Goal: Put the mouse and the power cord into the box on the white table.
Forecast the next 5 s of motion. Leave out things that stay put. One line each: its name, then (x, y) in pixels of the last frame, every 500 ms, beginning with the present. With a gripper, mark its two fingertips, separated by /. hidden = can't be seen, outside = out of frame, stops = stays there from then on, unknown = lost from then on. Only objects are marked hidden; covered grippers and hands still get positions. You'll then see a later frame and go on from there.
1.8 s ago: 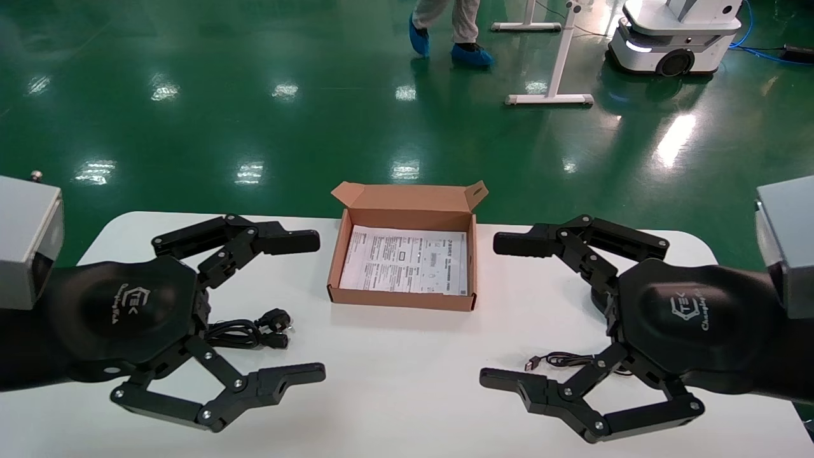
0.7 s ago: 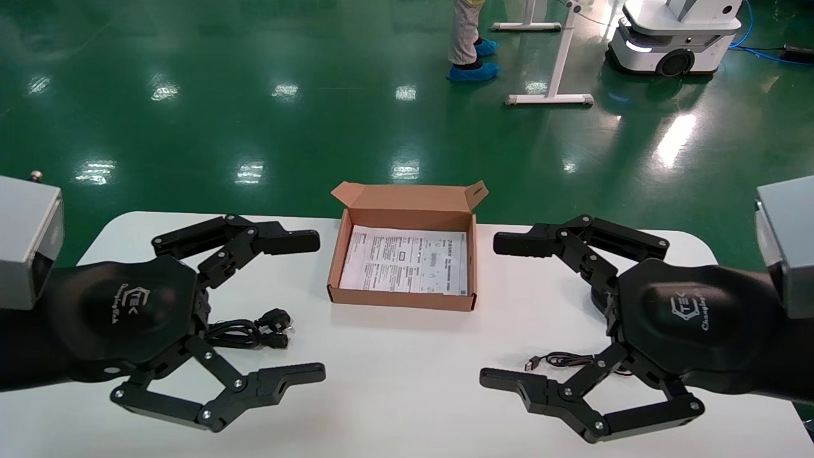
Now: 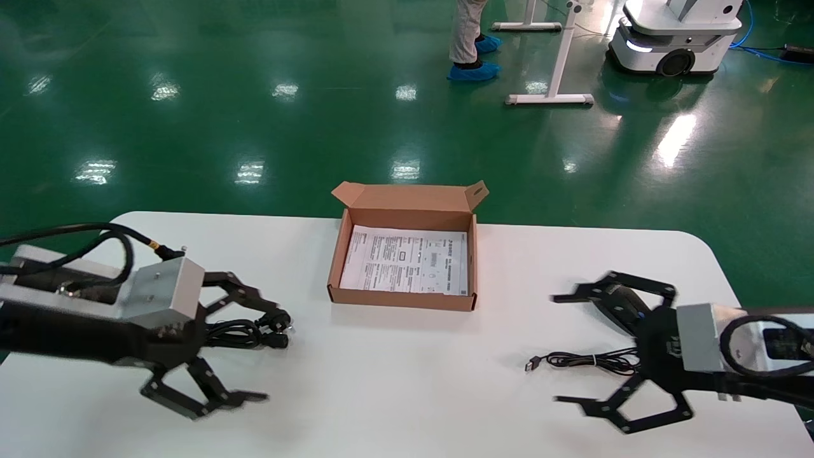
black wired mouse: (622, 312) (622, 312) (622, 312) (622, 312) (622, 312) (620, 308) (616, 302) (593, 258) (467, 205) (416, 237) (421, 259)
bundled black power cord: (242, 331) (242, 331) (242, 331) (242, 331) (242, 332) (242, 342) (242, 345) (234, 234) (241, 152) (174, 130) (160, 134)
robot's left gripper: (260, 381)/(272, 311) (211, 369)/(229, 313) (218, 367)/(235, 315) (224, 376)/(241, 325) (226, 374)/(242, 329) (234, 365)/(243, 337) (240, 353)/(244, 341) (242, 264)/(244, 253) (239, 165)/(240, 154) (166, 150)/(168, 139) (158, 147)/(159, 136)
robot's right gripper: (567, 374)/(565, 299) (600, 371)/(592, 312) (602, 369)/(591, 314) (608, 372)/(598, 317) (605, 368)/(597, 319) (599, 358)/(594, 328) (595, 345)/(593, 336) (578, 228)/(578, 223) (471, 113)/(471, 107) (395, 174)/(394, 169) (400, 227)/(399, 222)

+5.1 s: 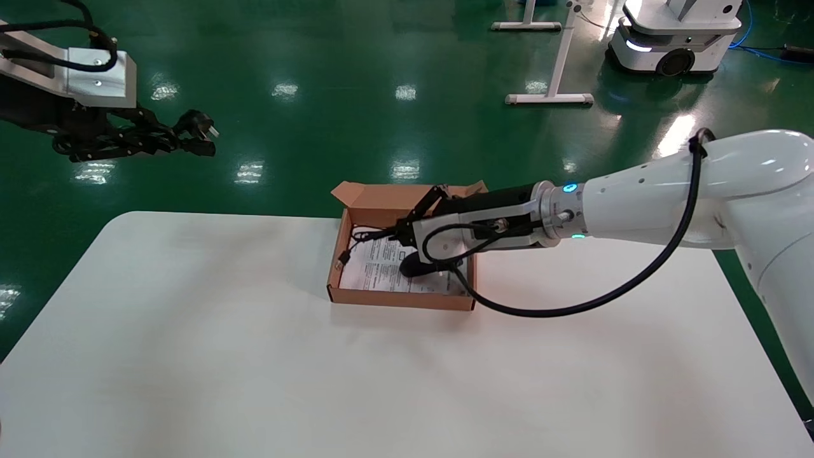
black wired mouse: (424, 262) (403, 266) stops
bundled black power cord: (161, 136) (161, 135) (191, 128) (283, 156) (385, 211) (430, 262) (435, 252) (430, 252) (426, 261) stops
robot's left gripper: (158, 147)/(159, 135) (155, 146)/(156, 135) (178, 145)/(179, 133) (285, 156)/(286, 146) (374, 215)/(376, 206) (414, 261)/(418, 252) (422, 260)/(426, 250) (421, 256)/(424, 246) (423, 260)/(428, 245) (433, 276)/(436, 238) (418, 282)/(411, 221)
robot's right gripper: (403, 233)/(402, 229) (408, 249)/(407, 245) (408, 252)/(406, 245) (483, 196)/(482, 177) (601, 186)/(604, 143) (614, 202)/(618, 149) (626, 208)/(630, 154) (629, 205)/(635, 150) (625, 201)/(633, 146) (588, 200)/(604, 143) (552, 207)/(574, 146)

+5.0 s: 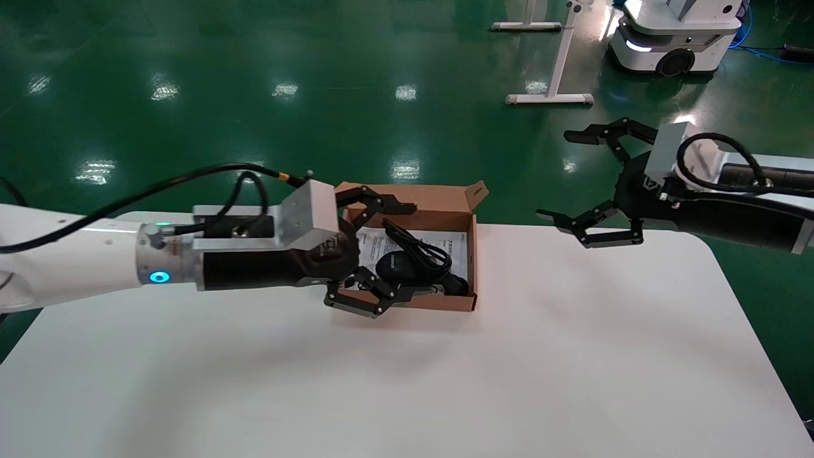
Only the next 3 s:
robot's left gripper: (418, 282)/(411, 221) (376, 293)/(365, 218) (316, 344)/(313, 245) (301, 365)/(302, 258) stops
robot's right gripper: (552, 207)/(574, 146) (525, 238)/(547, 169) (509, 325)/(520, 232) (508, 378)/(511, 268) (508, 365)/(513, 260) stops

